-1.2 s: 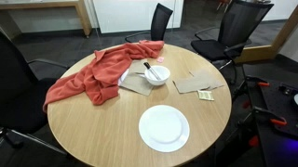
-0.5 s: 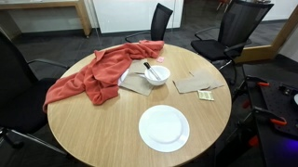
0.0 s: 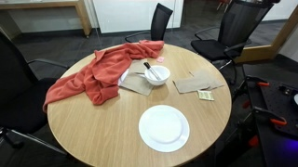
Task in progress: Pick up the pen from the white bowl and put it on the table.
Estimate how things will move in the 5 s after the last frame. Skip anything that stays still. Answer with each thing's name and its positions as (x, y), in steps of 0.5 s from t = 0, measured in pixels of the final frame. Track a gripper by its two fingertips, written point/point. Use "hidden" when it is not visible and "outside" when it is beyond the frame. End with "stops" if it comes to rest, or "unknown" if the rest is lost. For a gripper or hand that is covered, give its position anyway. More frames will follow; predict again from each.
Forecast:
gripper: (264, 5)/(271, 1) (220, 19)/(215, 22) (196, 35)/(188, 41) (187, 42)/(179, 48) (186, 43)/(178, 50) (180, 54)/(173, 61) (171, 62)/(166, 67) (161, 65)/(157, 69) (157, 69)/(153, 73) (156, 70)/(152, 75) (152, 72)/(150, 74)

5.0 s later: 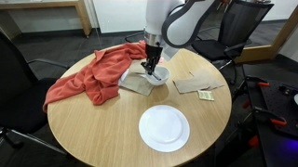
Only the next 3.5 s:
black and gray marker pen: (151, 72) (156, 56) (160, 40) (169, 42) (176, 47) (176, 55) (175, 61) (173, 65)
gripper: (152, 72)/(150, 74) (149, 60)/(147, 62) (159, 39)/(157, 40) (175, 39)/(173, 40) (178, 47)/(176, 48) (176, 56)/(174, 57) (178, 61)/(176, 63) (176, 52)/(168, 56)

